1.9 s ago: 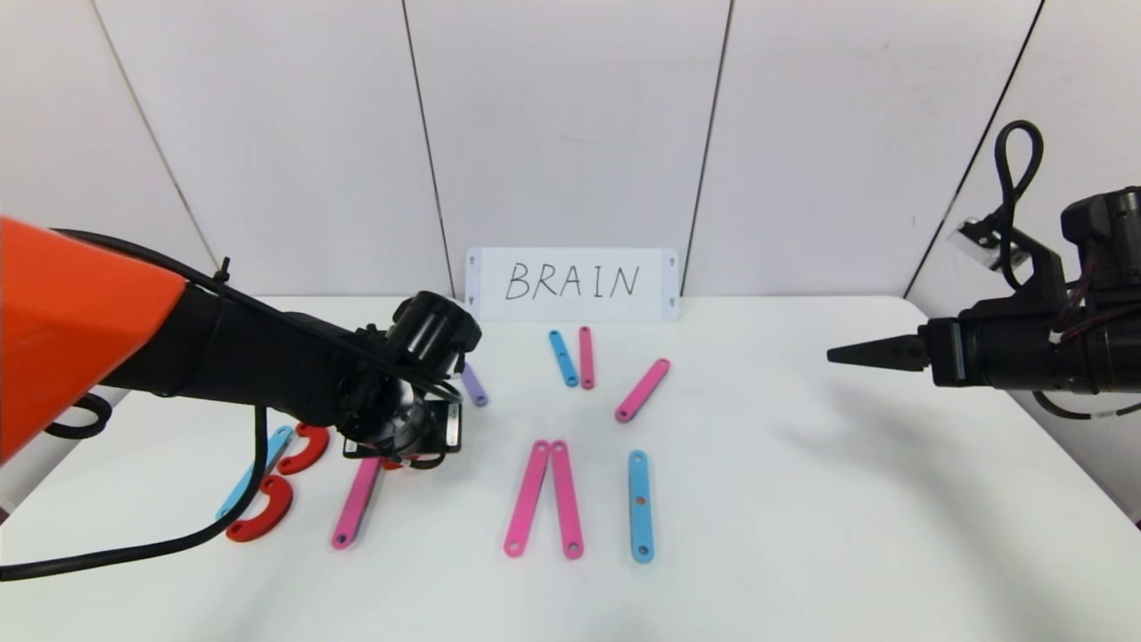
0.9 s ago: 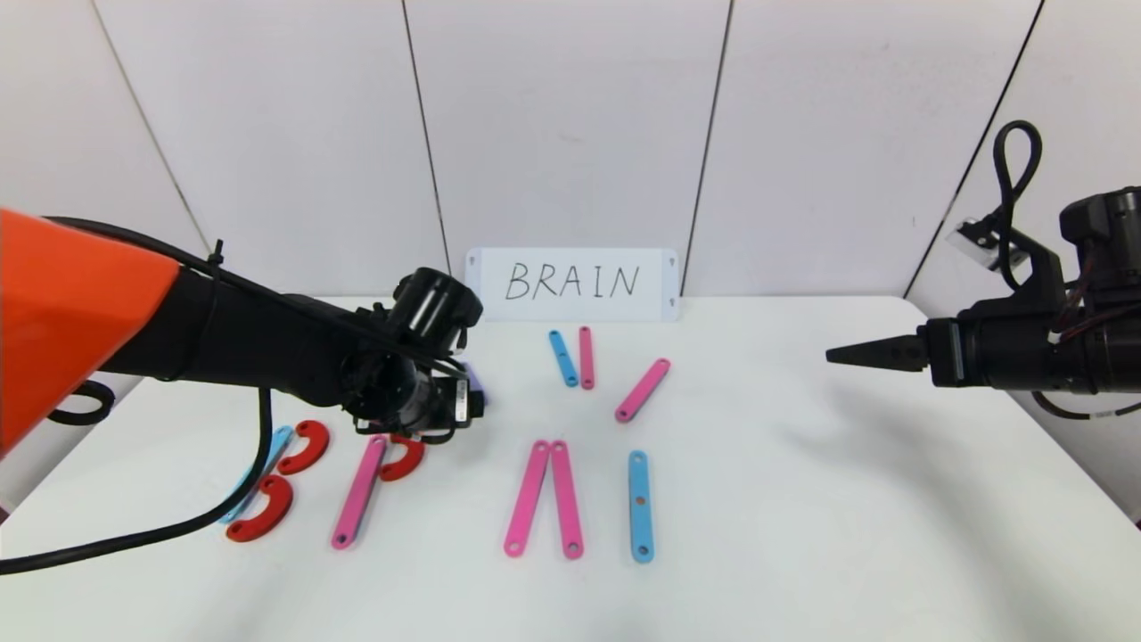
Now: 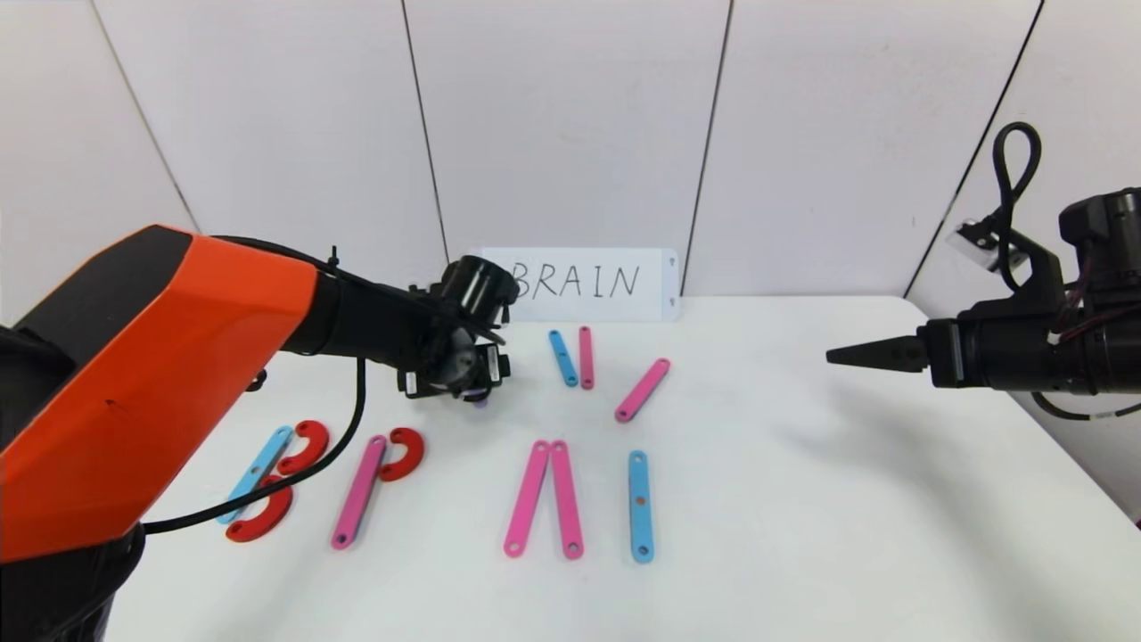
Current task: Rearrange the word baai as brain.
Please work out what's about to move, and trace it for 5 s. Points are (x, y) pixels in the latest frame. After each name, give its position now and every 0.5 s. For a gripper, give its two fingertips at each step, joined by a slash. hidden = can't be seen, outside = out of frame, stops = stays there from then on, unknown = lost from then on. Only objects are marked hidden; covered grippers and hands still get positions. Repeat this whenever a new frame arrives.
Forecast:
short purple strip: (471, 382) (469, 382) (462, 383) (447, 382) hidden hidden hidden hidden hidden hidden (393, 512)
robot's left gripper: (422, 379)/(492, 370) (440, 384)/(478, 380) (454, 386)/(464, 385) (443, 382)/(453, 380) (408, 414)/(420, 411) (384, 461)/(397, 457) (374, 500)/(387, 494) (383, 503)/(396, 497) stops

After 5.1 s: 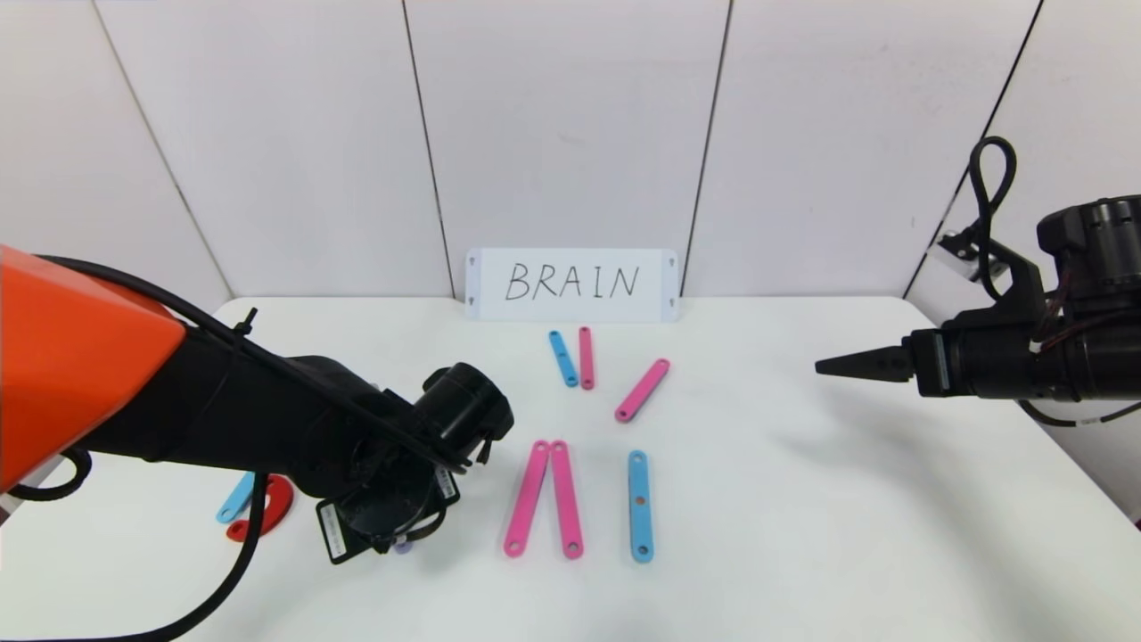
robot's left gripper: (379, 510)/(406, 497) (351, 521)/(436, 481) (348, 498)/(442, 457) (358, 428)/(457, 414) (336, 327)/(412, 326) (298, 291)/(371, 290) (299, 286)/(372, 284) (303, 286)/(376, 284) (308, 289)/(380, 287) stops
robot's right gripper: (830, 364)/(883, 365) (829, 365)/(882, 365) (828, 367)/(880, 367) (828, 370)/(880, 367) (822, 383)/(874, 375) (816, 371)/(872, 361) (772, 335)/(840, 326) (688, 307)/(763, 302) (633, 345)/(706, 345) (618, 368)/(687, 367) (623, 379)/(678, 378)

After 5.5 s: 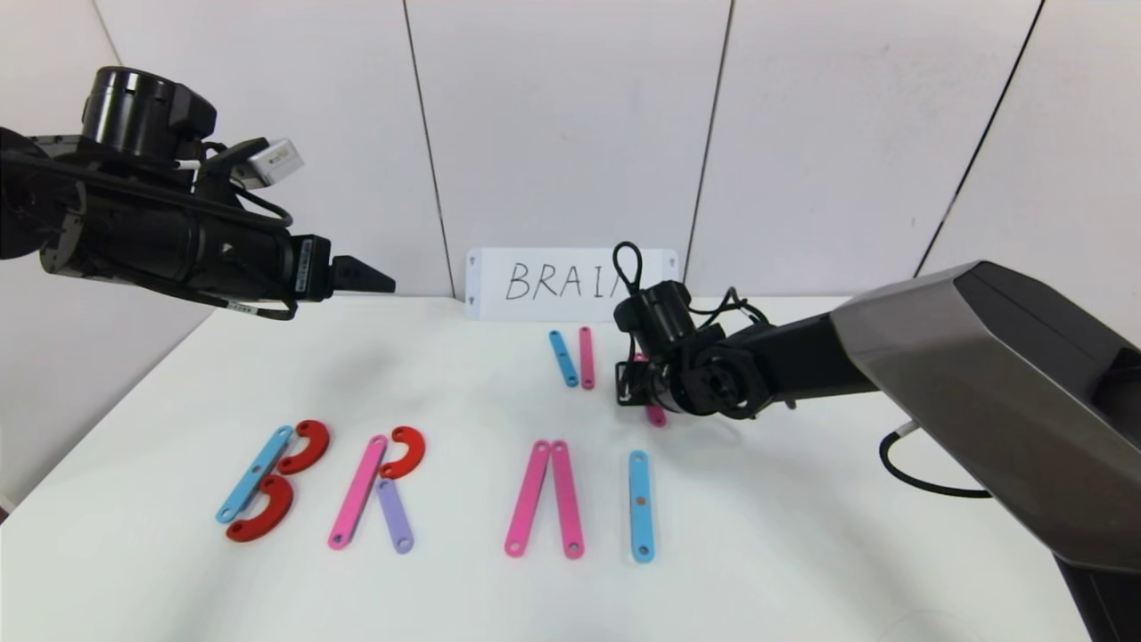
long pink strip: (649, 389) (663, 388) (680, 394) (706, 442) (712, 471) (713, 482) stops
robot's right gripper: (646, 380)/(656, 380) (647, 375)/(657, 375) (676, 381)/(688, 381) (703, 428)/(715, 430) (708, 457)/(720, 458) (705, 467)/(724, 468) (680, 463)/(754, 466) (667, 422)/(751, 416) (630, 334)/(705, 321) (575, 305)/(642, 295) (541, 318)/(604, 307)

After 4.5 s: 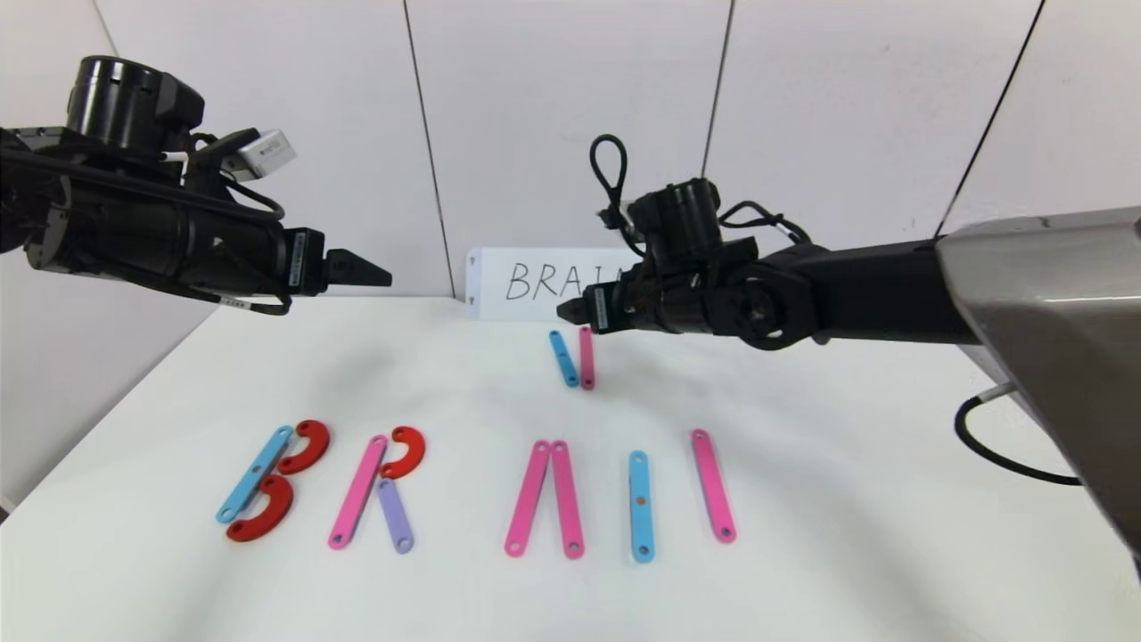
long blue strip: (563, 358) (563, 358) (563, 358) (563, 358) (563, 358) (562, 359) (557, 360) (552, 361) (564, 345) (591, 314) (646, 316)
robot's right gripper: (572, 306)/(639, 296) (539, 322)/(602, 310) (521, 345)/(581, 330) (521, 358)/(579, 342) (524, 367)/(581, 349) (529, 369)/(586, 350) (536, 370)/(578, 355) (553, 364)/(561, 361) (554, 361)/(561, 359) (574, 316)/(583, 314) (645, 313)/(654, 311)

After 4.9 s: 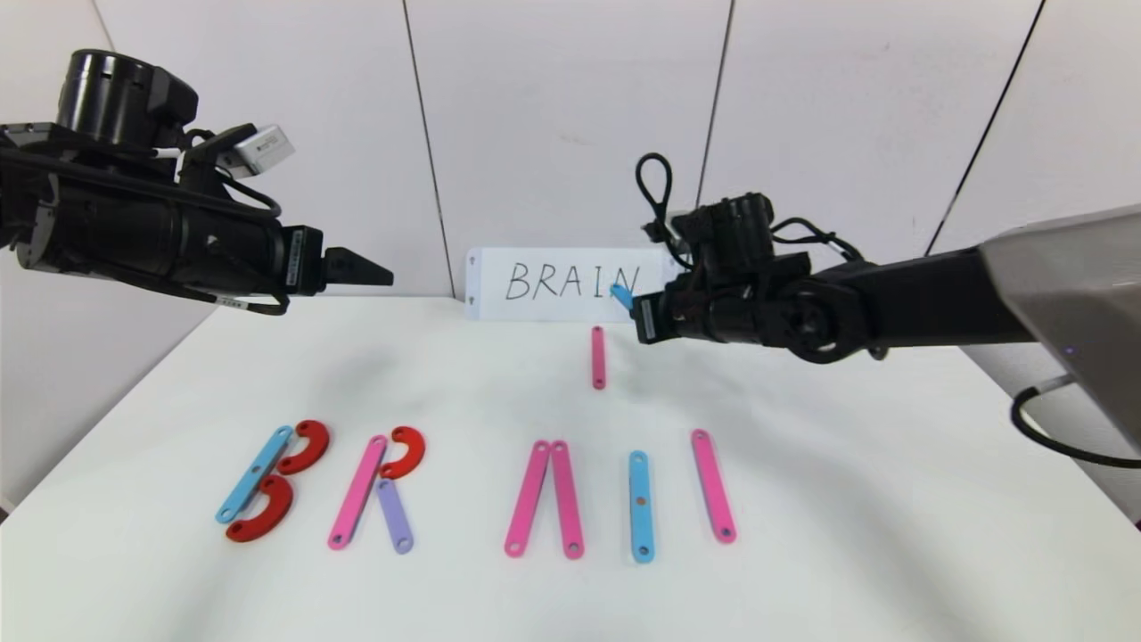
long blue strip: (636, 309) (704, 364) (745, 421) (750, 454) (751, 466) (754, 474) (756, 478) stops
robot's right gripper: (634, 307)/(643, 305) (711, 367)/(721, 365) (755, 422)/(764, 419) (757, 463)/(765, 460) (753, 469)/(762, 466) (758, 474)/(766, 470) (763, 480)/(771, 476) (759, 482)/(781, 471) (746, 484)/(805, 457) (725, 453)/(786, 425) (700, 444)/(761, 416)

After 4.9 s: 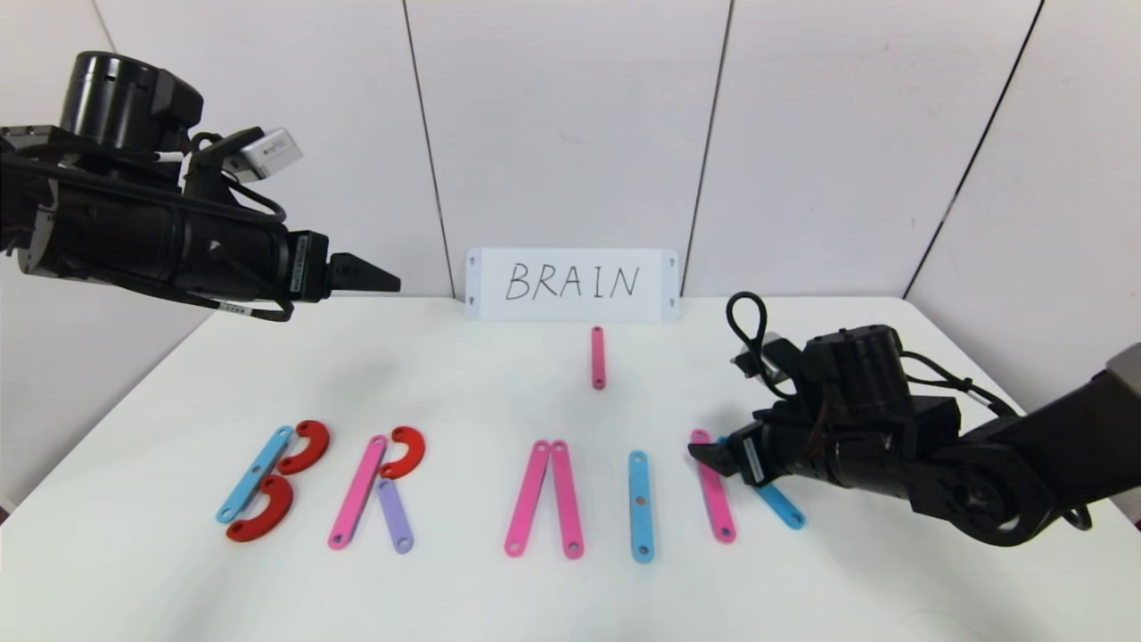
robot's right gripper: (701, 445)/(763, 417) (696, 445)/(757, 417) (705, 454)/(766, 426) (704, 453)/(766, 424) (674, 394)/(737, 369) (606, 333)/(670, 318) (580, 339)/(640, 324) (577, 352)/(635, 337) (579, 357)/(629, 344) (599, 353)/(610, 351) (600, 353)/(608, 351)

